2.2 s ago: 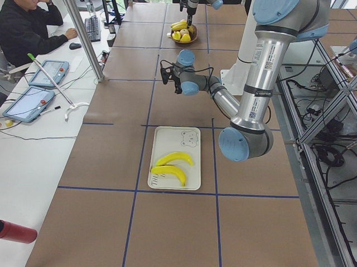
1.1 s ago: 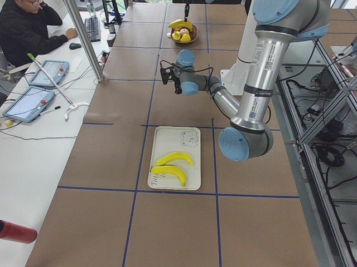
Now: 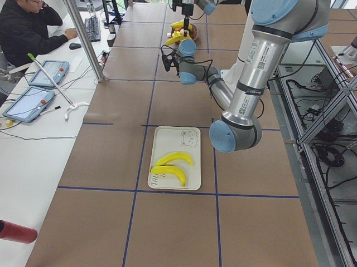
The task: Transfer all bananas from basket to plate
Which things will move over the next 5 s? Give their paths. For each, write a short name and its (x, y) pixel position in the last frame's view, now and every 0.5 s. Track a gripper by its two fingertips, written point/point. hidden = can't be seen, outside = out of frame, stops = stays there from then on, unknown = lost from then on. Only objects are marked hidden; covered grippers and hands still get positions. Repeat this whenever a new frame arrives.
darker yellow banana: (178, 39) (187, 48) (192, 52) (193, 53) (188, 65) (183, 78) (177, 91) (175, 109) (173, 128) (172, 143) (172, 144)
robot's left gripper: (178, 71)/(173, 57) (178, 62)/(173, 49) (184, 59)/(179, 46) (187, 59)/(183, 47) (186, 55)/(184, 51) (180, 62)/(178, 58) (171, 96)/(170, 91) (170, 126)/(169, 121) (168, 141)/(167, 137) (167, 145)/(165, 138) (168, 140)/(166, 127)
robot's right gripper: (186, 38)/(186, 39) (193, 46)/(192, 47) (197, 49)/(196, 50) (197, 49)/(196, 50) (198, 47)/(196, 49) (197, 44)/(195, 45) (191, 40)/(190, 40) (186, 38)/(186, 37) (186, 38)/(186, 37) (186, 35)/(187, 33) (186, 30)/(187, 26)

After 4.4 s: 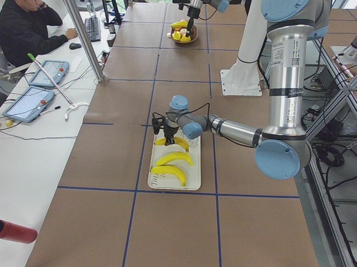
robot's left gripper: (167, 145)/(165, 140) (168, 143)/(166, 131) (170, 125)/(168, 112) (170, 100)/(168, 87) (173, 90)/(170, 78) (173, 90)/(170, 77) (173, 90)/(170, 77) (173, 90)/(170, 78) (174, 90)/(171, 78) (175, 89)/(172, 76) (175, 87)/(172, 74)
robot's right gripper: (186, 36)/(186, 35) (186, 31)/(188, 28) (187, 25)/(187, 19) (184, 24)/(185, 16) (182, 22)/(183, 14) (182, 24)/(183, 15) (182, 25)/(183, 16) (183, 26)/(184, 17) (184, 26)/(185, 21) (184, 21)/(185, 17) (183, 14)/(183, 12)

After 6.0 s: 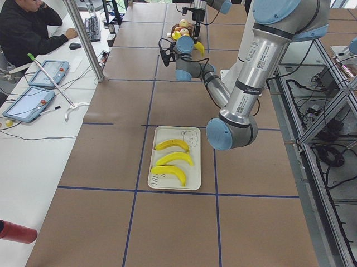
bright yellow banana: (192, 47) (194, 49) (195, 50) (193, 54) (187, 64) (181, 78) (175, 107) (177, 122) (178, 135) hidden hidden
robot's left gripper: (178, 66)/(173, 52) (183, 58)/(178, 44) (191, 55)/(186, 42) (189, 53)/(187, 46) (187, 54)/(186, 49) (175, 79)/(173, 75) (170, 115)/(169, 111) (173, 133)/(171, 129) (167, 136)/(165, 125) (152, 147)/(154, 132) (158, 174)/(162, 156)
robot's right gripper: (194, 42)/(193, 42) (198, 46)/(197, 46) (198, 47)/(197, 46) (198, 47)/(198, 46) (199, 44)/(196, 44) (187, 38)/(186, 36) (176, 27)/(175, 22) (174, 22)/(173, 16) (173, 14)/(171, 8) outside outside

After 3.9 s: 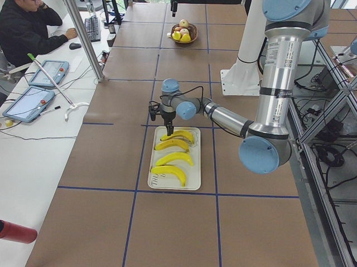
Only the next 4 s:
robot's left gripper: (169, 135)/(167, 126) (153, 144)/(155, 130) (156, 170)/(160, 153) (169, 203)/(173, 183) (171, 200)/(173, 179) (170, 194)/(171, 173) stops
robot's right gripper: (173, 16)/(171, 10) (171, 2)/outside outside outside outside stops

